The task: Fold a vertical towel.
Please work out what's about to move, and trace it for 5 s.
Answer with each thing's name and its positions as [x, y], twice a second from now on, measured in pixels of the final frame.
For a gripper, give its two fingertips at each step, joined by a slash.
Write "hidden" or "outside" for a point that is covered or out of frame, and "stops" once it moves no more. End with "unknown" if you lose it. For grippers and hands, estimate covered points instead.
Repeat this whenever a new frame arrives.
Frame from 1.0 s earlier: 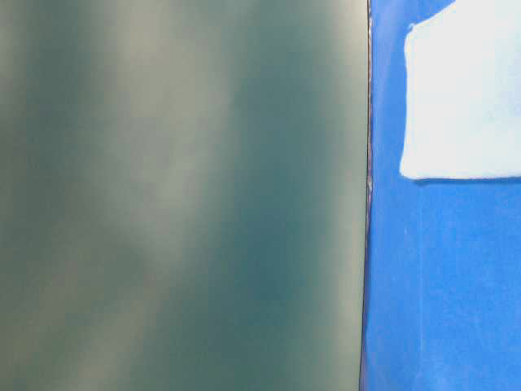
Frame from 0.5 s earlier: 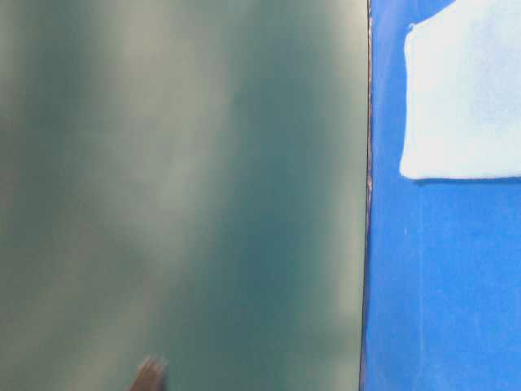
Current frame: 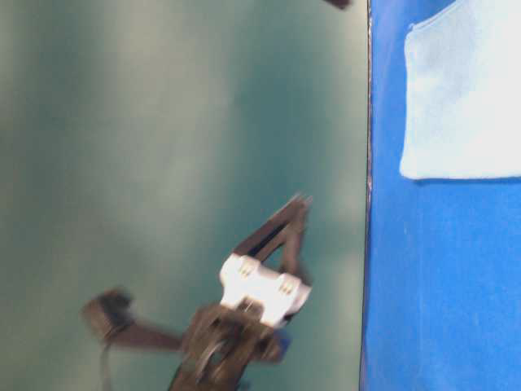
light blue towel: [471, 95] [471, 95] [471, 95] [469, 95] [454, 102] [438, 103] [433, 101] [463, 94] [474, 91] stops
left gripper: [309, 199]/[300, 195] [401, 166]/[393, 163] [422, 156]/[415, 153] [418, 160]/[413, 158] [383, 171]/[379, 169] [349, 172]/[344, 170] [354, 172]/[347, 169] [453, 170]/[445, 165] [507, 164]/[496, 157] [500, 157]/[482, 152] [444, 188]/[401, 188]
right gripper: [348, 6]/[342, 7] [406, 30]/[401, 33] [421, 37]/[416, 41] [418, 36]/[413, 40] [381, 49]/[376, 53] [343, 47]/[338, 51] [310, 37]/[305, 41] outside outside outside outside

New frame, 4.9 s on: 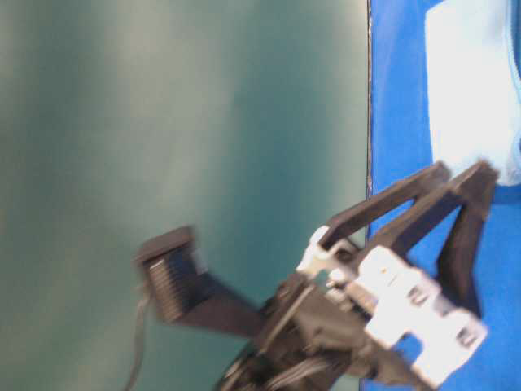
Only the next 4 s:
left gripper: [490, 168]/[443, 168] [262, 268]/[237, 265] [127, 327]/[116, 323] outside outside outside outside outside outside

